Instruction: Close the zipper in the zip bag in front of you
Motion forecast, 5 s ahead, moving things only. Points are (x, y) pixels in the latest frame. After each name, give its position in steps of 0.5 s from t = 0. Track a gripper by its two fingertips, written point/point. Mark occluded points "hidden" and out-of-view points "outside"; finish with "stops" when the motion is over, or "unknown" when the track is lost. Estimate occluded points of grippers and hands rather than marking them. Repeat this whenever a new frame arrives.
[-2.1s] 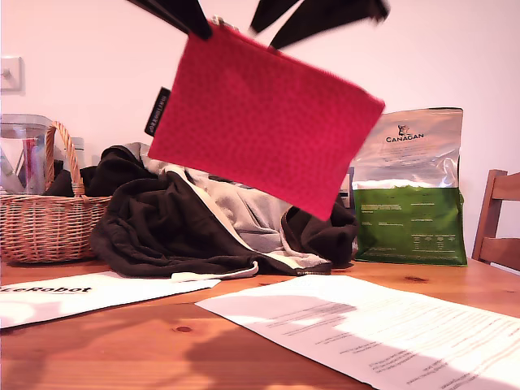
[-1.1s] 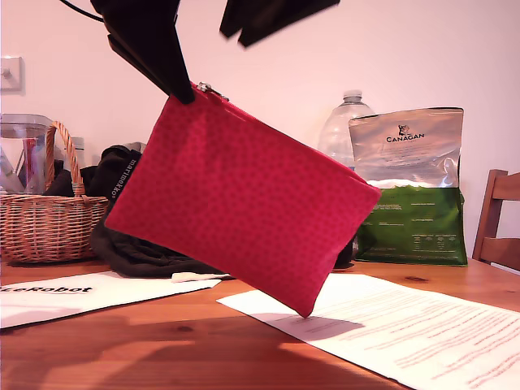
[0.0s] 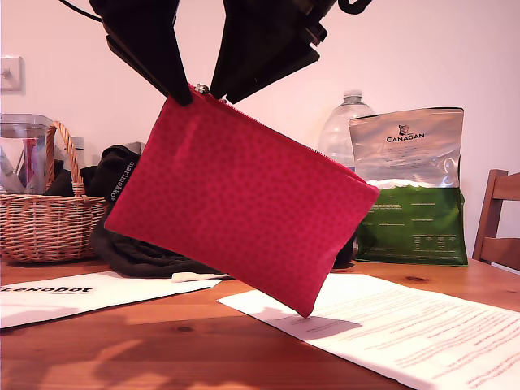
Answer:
pink zipper pouch: (240, 201) (240, 201) (240, 202) (238, 202) (238, 202) (238, 203) (239, 204) (240, 205) (237, 205) (233, 205) (229, 204)
printed white paper sheet: (409, 331) (409, 331) (409, 331) (409, 331) (409, 331) (409, 331) (409, 331) (410, 331) (407, 330) (403, 330) (397, 328)
robot's left gripper: (189, 107)/(190, 106) (189, 107)/(190, 106) (186, 109)/(187, 108) (182, 111)/(183, 110) (185, 110)/(186, 109) (184, 111)/(185, 110) (182, 112)/(183, 111) (178, 114)/(179, 113) (169, 117)/(170, 117) (172, 116)/(172, 116) (178, 114)/(179, 113)
robot's right gripper: (210, 97)/(223, 100) (209, 98)/(220, 101) (211, 112)/(214, 113) (210, 111)/(214, 112) (205, 107)/(214, 109) (208, 105)/(211, 105) (222, 108)/(225, 109) (235, 116)/(238, 116) (270, 131)/(270, 131) (250, 123)/(254, 122) (236, 133)/(238, 131)

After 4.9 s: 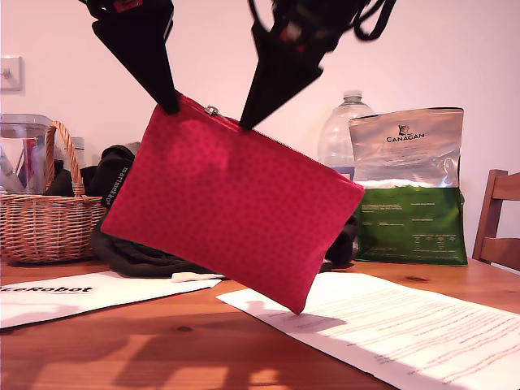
pink zipper pouch: (230, 205) (228, 202) (227, 202) (230, 200) (231, 200) (230, 202) (229, 202) (228, 203) (231, 199) (236, 189) (249, 175)
printed white paper sheet: (400, 329) (388, 325) (383, 323) (383, 323) (383, 323) (383, 323) (383, 323) (386, 325) (391, 328) stops
robot's left gripper: (177, 114)/(178, 114) (180, 113)/(181, 113) (182, 112)/(182, 112) (185, 111)/(186, 111) (181, 113)/(181, 113) (172, 116)/(172, 116) (170, 116)/(171, 116) (166, 117)/(166, 117) (162, 118)/(162, 118) (158, 118)/(159, 119) (202, 100)/(203, 100)
robot's right gripper: (240, 128)/(242, 126) (239, 133)/(241, 129) (237, 131)/(239, 128) (230, 128)/(232, 126) (234, 132)/(235, 130) (250, 142)/(251, 141) (269, 152)/(270, 151) (299, 164)/(299, 162) (339, 176)/(339, 174) (373, 181)/(373, 179) (365, 160)/(367, 158)

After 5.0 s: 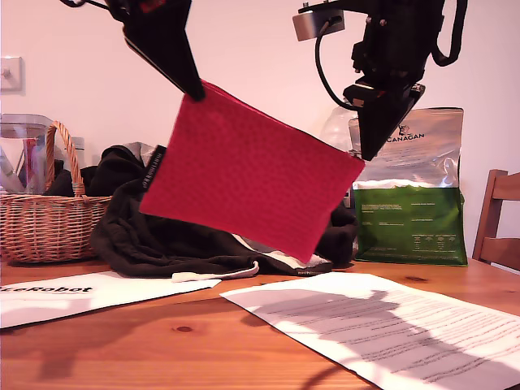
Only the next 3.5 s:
pink zipper pouch: (249, 175) (297, 229) (297, 294) (307, 304) stops
robot's left gripper: (202, 100)/(203, 100) (228, 183)/(229, 183) (219, 196)/(224, 196) (223, 190)/(225, 190) (228, 49)/(228, 49) (180, 64)/(180, 64) (102, 32)/(102, 32) (80, 88)/(80, 88)
robot's right gripper: (365, 160)/(367, 158) (368, 166)/(369, 166) (371, 204)/(374, 202) (339, 186)/(340, 186) (377, 57)/(377, 57) (467, 9)/(467, 10) outside outside

